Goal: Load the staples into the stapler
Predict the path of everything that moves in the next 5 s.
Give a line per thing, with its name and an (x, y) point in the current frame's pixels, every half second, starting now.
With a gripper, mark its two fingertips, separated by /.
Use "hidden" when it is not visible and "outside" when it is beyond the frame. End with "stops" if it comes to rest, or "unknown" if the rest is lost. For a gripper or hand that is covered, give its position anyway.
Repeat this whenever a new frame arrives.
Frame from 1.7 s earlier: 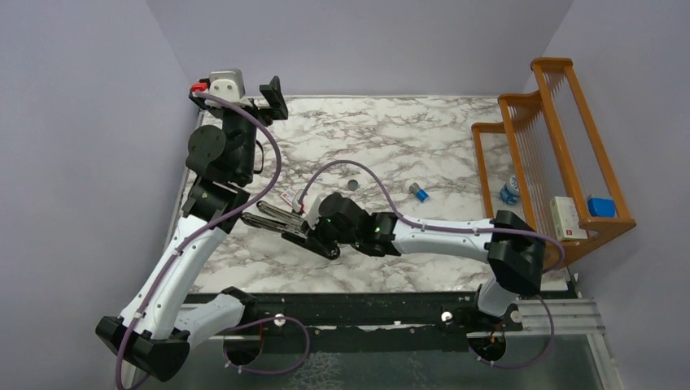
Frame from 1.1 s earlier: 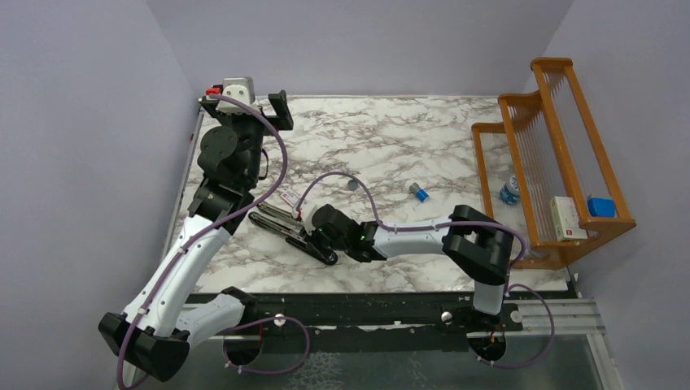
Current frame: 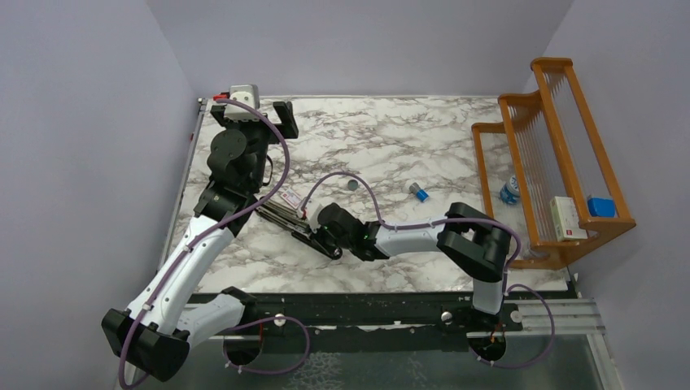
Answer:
robot's right gripper: (315, 239)/(317, 236) (318, 235)/(319, 232) (316, 239)/(318, 236) (313, 245)/(316, 240) (304, 239)/(312, 227) (295, 198)/(305, 187) (290, 201)/(302, 189) (289, 201)/(300, 190) (289, 204)/(299, 193) (291, 202)/(301, 192) (295, 198)/(303, 189)

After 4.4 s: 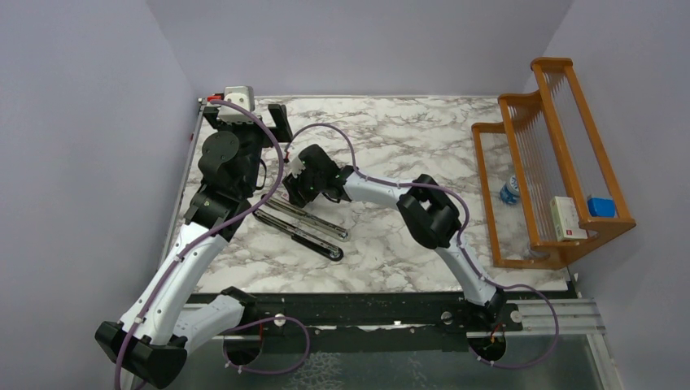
small red and white staple box: (291, 198) (292, 198) (296, 196) (301, 198) (324, 207) (352, 217) (363, 217) stops
robot's left gripper: (242, 106)/(283, 105) (242, 106)/(283, 105) (242, 106)/(283, 105) (244, 106)/(284, 105) (251, 109)/(290, 109) (276, 117)/(311, 121) (286, 123)/(320, 129) (299, 137)/(330, 142) (283, 139)/(313, 138) (296, 133)/(325, 134) (292, 145)/(321, 147)
robot's right gripper: (291, 203)/(300, 192) (295, 199)/(302, 190) (299, 198)/(309, 186) (300, 198)/(308, 187) (322, 206)/(329, 198) (359, 224)/(367, 216) (369, 222)/(377, 210) (373, 222)/(383, 207) (378, 212)/(392, 200) stops

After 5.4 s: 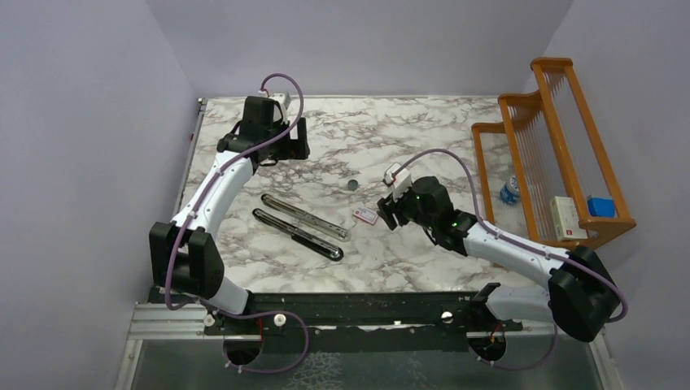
robot's left gripper: (279, 151)/(309, 151) (297, 167)/(323, 167) (303, 167)/(328, 168) (305, 168)/(329, 169) (308, 169)/(331, 170) (315, 177)/(335, 176) (324, 192)/(341, 188) (332, 198)/(344, 192) (348, 198)/(351, 197) (350, 198)/(351, 197) (350, 203)/(356, 201)
robot's right gripper: (378, 211)/(392, 197) (368, 220)/(380, 205) (360, 217)/(372, 202) (363, 223)/(374, 208) stops

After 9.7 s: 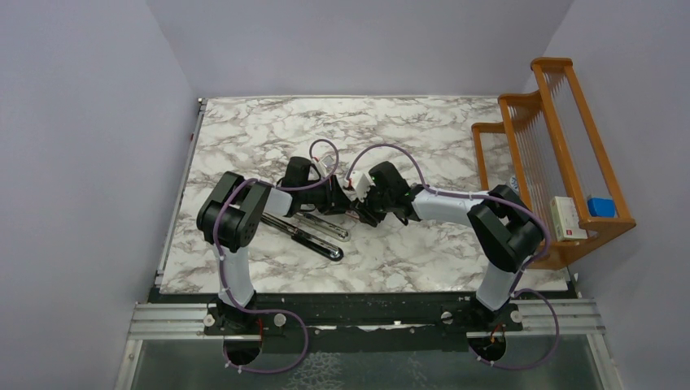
robot's right gripper: (362, 219)/(367, 208) (362, 219)/(367, 208) (361, 219)/(368, 205) (367, 199)/(381, 192) (374, 210)/(388, 212) (374, 216)/(384, 218) (375, 216)/(380, 217) (377, 217)/(380, 217) (380, 218)/(383, 219) stops

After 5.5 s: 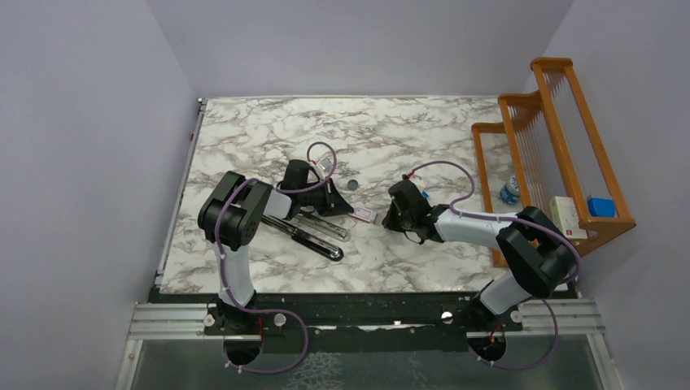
robot's right gripper: (385, 221)/(385, 221) (388, 222)/(389, 222) (367, 201)/(378, 203) (366, 207)/(377, 209) (369, 208)/(375, 210) (372, 210)/(378, 211) (375, 211)/(378, 212) (374, 210)/(377, 211) (376, 210)/(376, 210) (382, 209)/(382, 209) (393, 214)/(393, 214)

